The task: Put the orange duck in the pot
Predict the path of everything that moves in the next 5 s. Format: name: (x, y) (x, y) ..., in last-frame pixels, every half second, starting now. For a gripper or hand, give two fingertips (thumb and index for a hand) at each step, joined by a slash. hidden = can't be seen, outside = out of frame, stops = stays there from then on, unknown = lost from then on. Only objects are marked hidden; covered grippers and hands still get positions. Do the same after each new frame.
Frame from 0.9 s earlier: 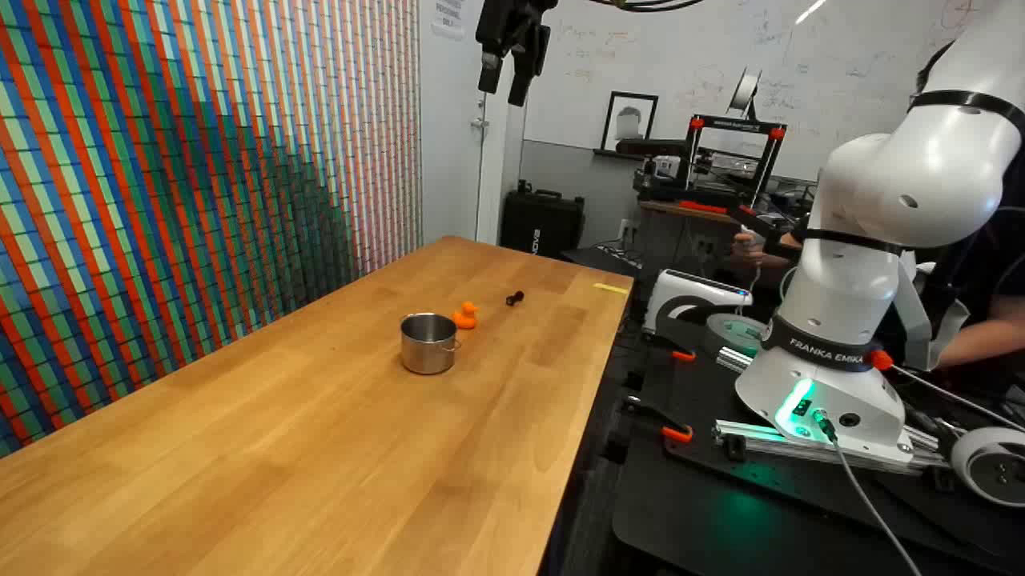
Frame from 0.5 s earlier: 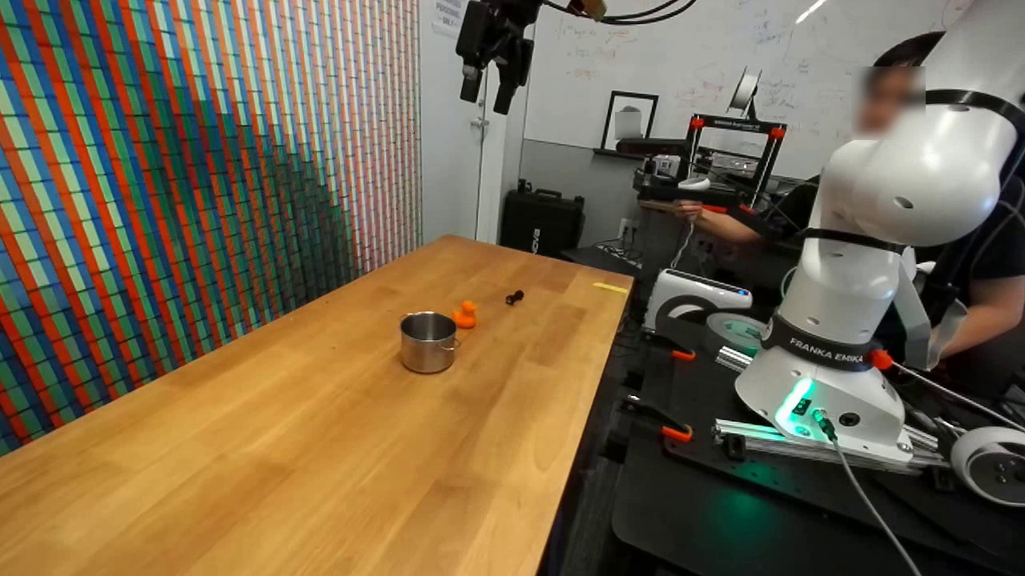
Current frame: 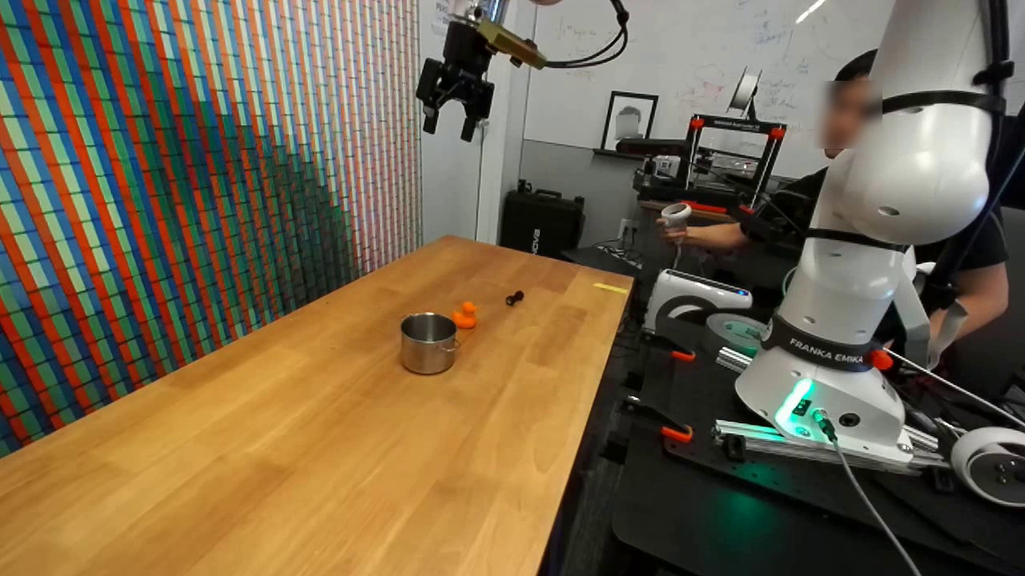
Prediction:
orange rubber duck: (464, 317) (464, 317) (464, 317) (464, 317) (464, 317) (464, 317) (464, 317) (464, 317) (464, 318) (462, 301) (453, 290)
human hand on the left: (673, 226)/(660, 229) (668, 257)/(658, 260) (662, 197)/(650, 203) (655, 192)/(644, 198) (647, 206)/(636, 211) (635, 216)/(624, 222) (623, 214)/(612, 221) (623, 209)/(613, 217) (633, 216)/(621, 221) (649, 194)/(637, 199) (653, 188)/(642, 193)
gripper: (466, 140)/(432, 134) (464, 182)/(433, 183) (483, 217)/(457, 224) (489, 227)/(463, 235) (501, 254)/(477, 266) (498, 283)/(475, 297) (487, 310)/(462, 326) (473, 310)/(446, 324) (471, 324)/(457, 330) (474, 313)/(460, 318) (463, 297)/(447, 299)

